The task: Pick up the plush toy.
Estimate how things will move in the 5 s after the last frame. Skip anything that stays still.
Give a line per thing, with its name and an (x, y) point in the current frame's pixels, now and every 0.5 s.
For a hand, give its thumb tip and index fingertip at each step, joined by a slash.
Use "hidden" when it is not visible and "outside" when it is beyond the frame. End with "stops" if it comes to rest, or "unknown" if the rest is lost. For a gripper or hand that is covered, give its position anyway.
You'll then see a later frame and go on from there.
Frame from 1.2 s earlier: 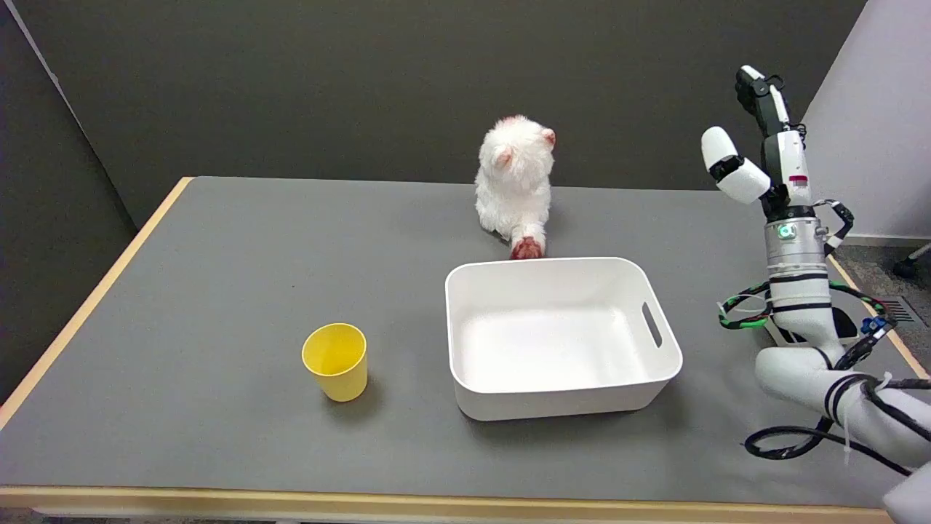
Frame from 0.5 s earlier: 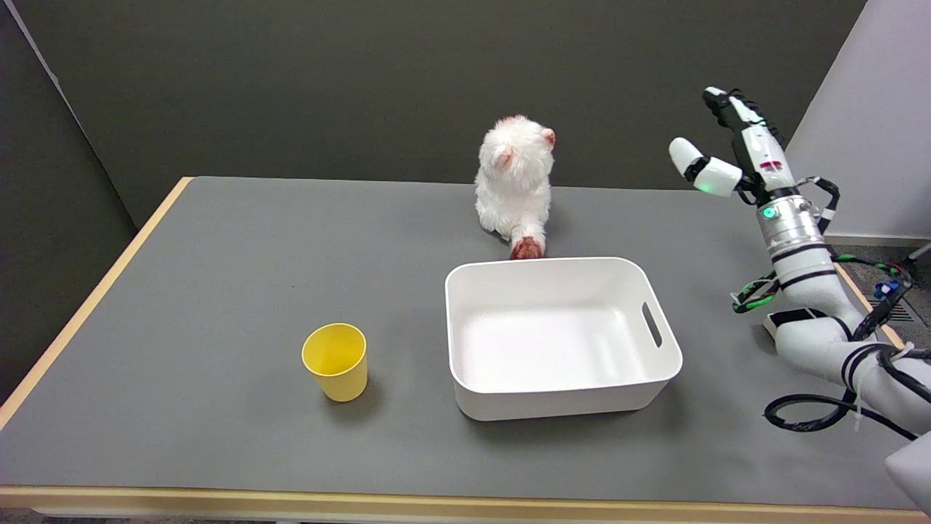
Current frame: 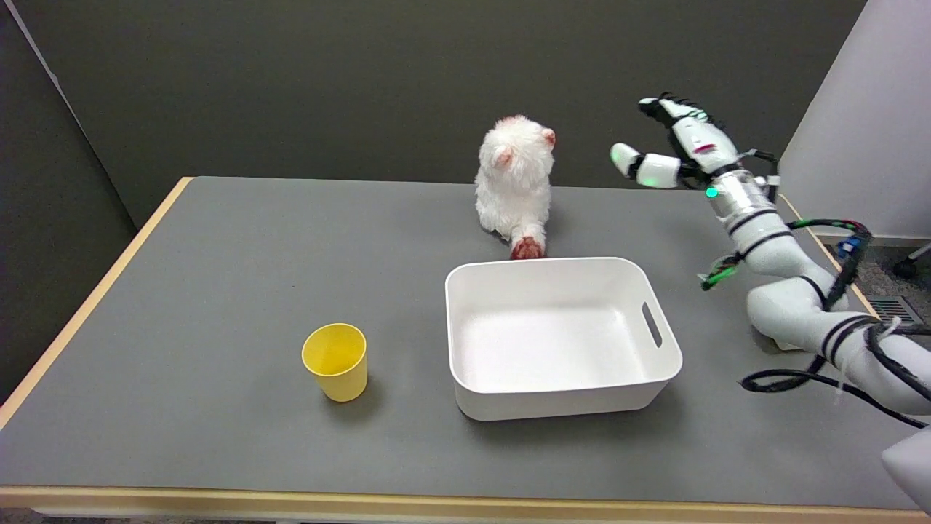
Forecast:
robot hand: (617, 150)/(643, 103) (625, 134)/(650, 97) (633, 118)/(658, 91) (618, 131)/(648, 104) (589, 162)/(628, 129) (560, 193)/(608, 154) (528, 183)/(588, 146) (511, 178)/(576, 148) (499, 193)/(563, 166) (477, 194)/(545, 170) (473, 196)/(542, 175)

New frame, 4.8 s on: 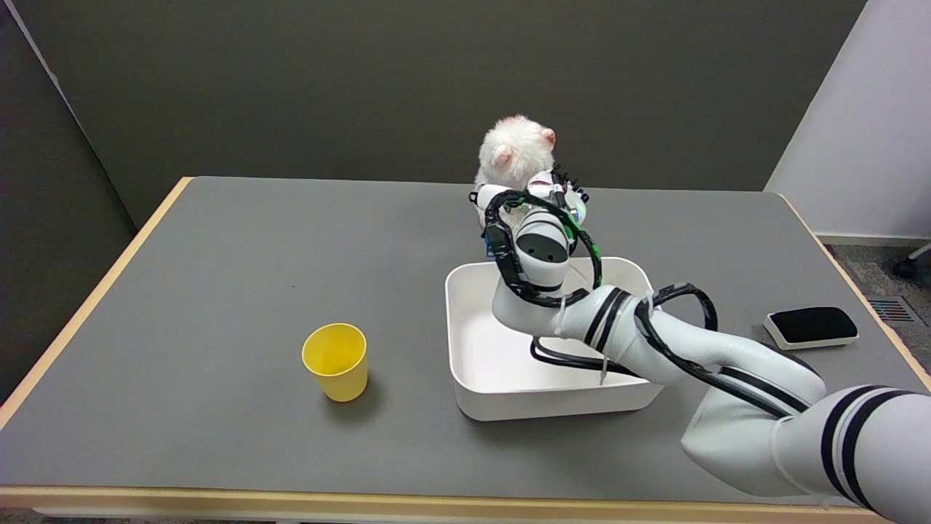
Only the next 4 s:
robot hand: (474, 196)/(544, 173) (470, 195)/(540, 178) (477, 191)/(545, 172) (486, 194)/(551, 173) (485, 184)/(547, 164) (487, 176)/(540, 153) (497, 185)/(539, 153) (507, 185)/(545, 150) (514, 180)/(550, 143)

